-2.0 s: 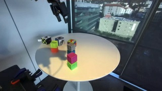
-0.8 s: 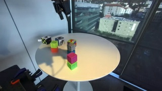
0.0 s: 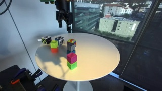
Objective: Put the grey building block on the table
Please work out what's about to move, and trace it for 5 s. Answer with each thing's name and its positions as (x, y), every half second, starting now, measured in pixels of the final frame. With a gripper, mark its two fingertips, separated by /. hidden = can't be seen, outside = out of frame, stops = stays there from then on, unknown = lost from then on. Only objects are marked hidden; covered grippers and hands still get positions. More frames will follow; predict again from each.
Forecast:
gripper: (68, 31)/(61, 28) (72, 37)/(64, 34) (73, 40)/(65, 37) (73, 40)/(65, 37) (73, 40)/(66, 37) (74, 42)/(66, 39) (74, 45)/(67, 43) (74, 47)/(67, 44) (74, 47)/(67, 44) (74, 48)/(67, 45) (75, 47)/(68, 45)

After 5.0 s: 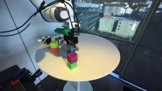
grey building block: (71, 47) (72, 47) (71, 46) (68, 46) (66, 45) (65, 48) (65, 51) stops
gripper: (75, 47)/(68, 45) (74, 48)/(70, 46) (73, 47)/(69, 45) (70, 46)/(67, 45) (68, 45)/(64, 44) (67, 48)/(64, 47) (68, 50)/(63, 48) (69, 48)/(62, 46) (66, 44)/(60, 42) (61, 40)/(55, 39) (55, 33)/(48, 32)

